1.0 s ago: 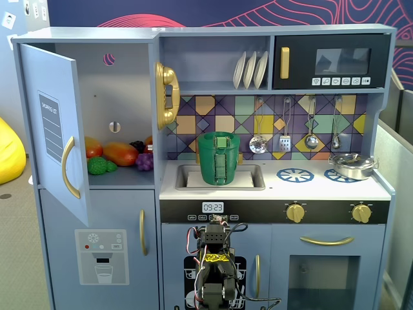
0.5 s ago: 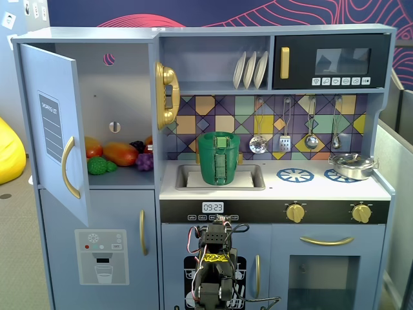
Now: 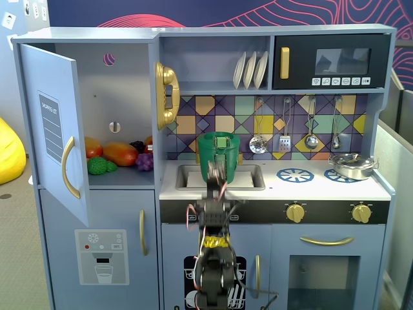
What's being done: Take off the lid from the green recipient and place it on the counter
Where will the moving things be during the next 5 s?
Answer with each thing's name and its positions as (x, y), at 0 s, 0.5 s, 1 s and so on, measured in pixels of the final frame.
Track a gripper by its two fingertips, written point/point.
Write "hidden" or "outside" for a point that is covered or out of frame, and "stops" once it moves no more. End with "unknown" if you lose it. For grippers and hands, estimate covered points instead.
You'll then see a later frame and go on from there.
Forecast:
green plastic lid: (219, 140) (219, 140) (219, 140) (219, 140) (219, 140) (219, 140) (217, 133) (269, 131) (293, 161) (294, 171) (292, 175)
black robot gripper: (214, 205)/(220, 205) (208, 161)/(218, 161) (214, 151)/(226, 152) (217, 145)/(228, 146) (219, 139)/(229, 142) (218, 140)/(226, 142) (217, 134)/(224, 136) (261, 134)/(267, 137) (284, 162)/(289, 166) (268, 182)/(274, 186) (246, 199)/(252, 200)

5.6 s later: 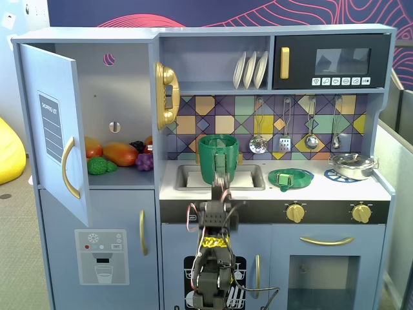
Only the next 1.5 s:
black robot gripper: (219, 218)/(225, 218) (215, 246)/(219, 246) (216, 251)/(220, 251) (216, 251)/(220, 251)

